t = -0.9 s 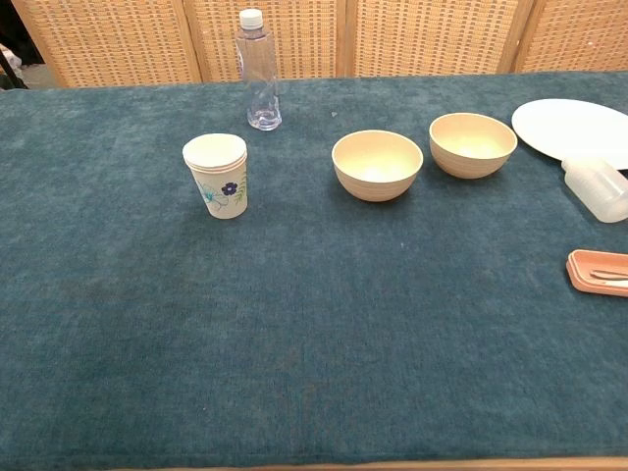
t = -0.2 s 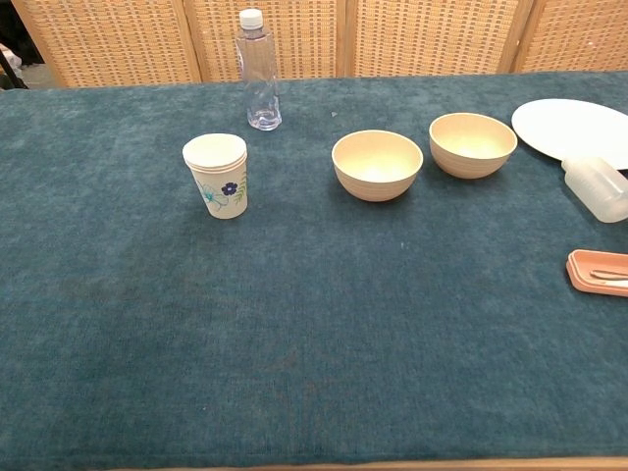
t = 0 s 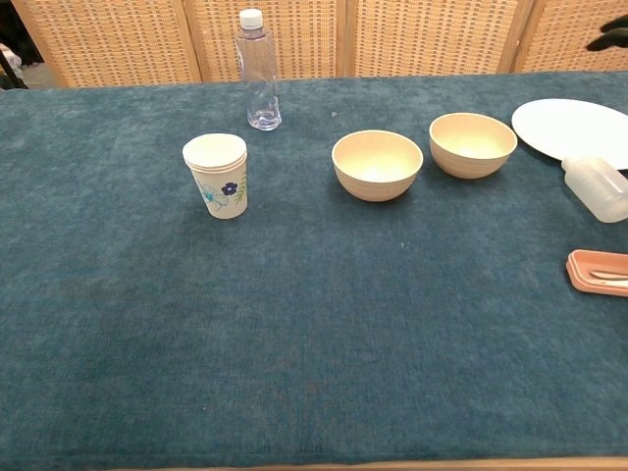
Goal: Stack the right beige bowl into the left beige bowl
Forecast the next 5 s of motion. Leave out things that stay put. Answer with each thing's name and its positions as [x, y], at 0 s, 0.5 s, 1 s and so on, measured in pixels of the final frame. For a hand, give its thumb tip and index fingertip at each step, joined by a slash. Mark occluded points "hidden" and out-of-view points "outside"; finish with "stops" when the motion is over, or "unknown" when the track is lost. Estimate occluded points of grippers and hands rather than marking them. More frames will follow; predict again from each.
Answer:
beige bowl: [473, 145] [473, 145] [473, 145] [473, 145] [470, 143] [456, 136] [413, 99] [368, 72] [367, 47] [361, 97] [358, 127]
beige bowl: [377, 166] [377, 166] [377, 166] [377, 166] [377, 166] [377, 166] [351, 165] [345, 159] [391, 164] [385, 167] [377, 169]
right robot hand: [626, 123]/[587, 48] [523, 167]/[464, 87] [492, 184]/[451, 129] [486, 175]/[468, 148] [481, 168]/[480, 152] [477, 159]/[481, 144] [440, 131]/[441, 115] [401, 96]/[394, 84] [400, 74]/[394, 61] [398, 122]/[391, 112] [394, 151]/[387, 142]

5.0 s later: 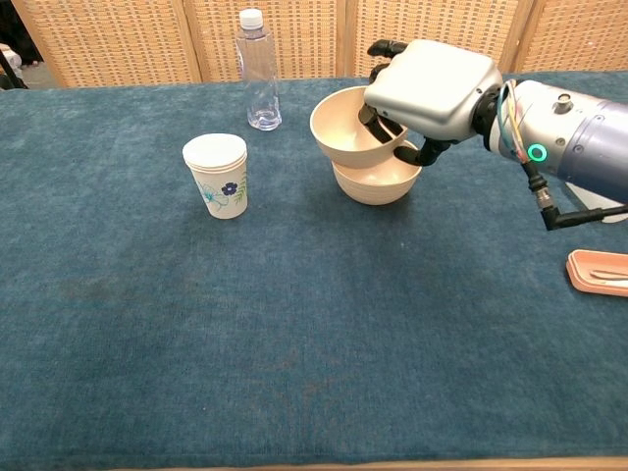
beige bowl: [358, 127] [349, 147] [360, 141] [372, 159] [375, 160] stops
right robot hand: [394, 151]/[387, 142] [387, 169]/[380, 160] [395, 160]/[390, 152] [407, 160]/[388, 151] [412, 164]/[341, 112] [373, 178]/[309, 133] [363, 184]/[302, 142] [368, 188]/[309, 148] [368, 197]/[310, 157] [373, 204]/[315, 165] [372, 203]/[314, 164]

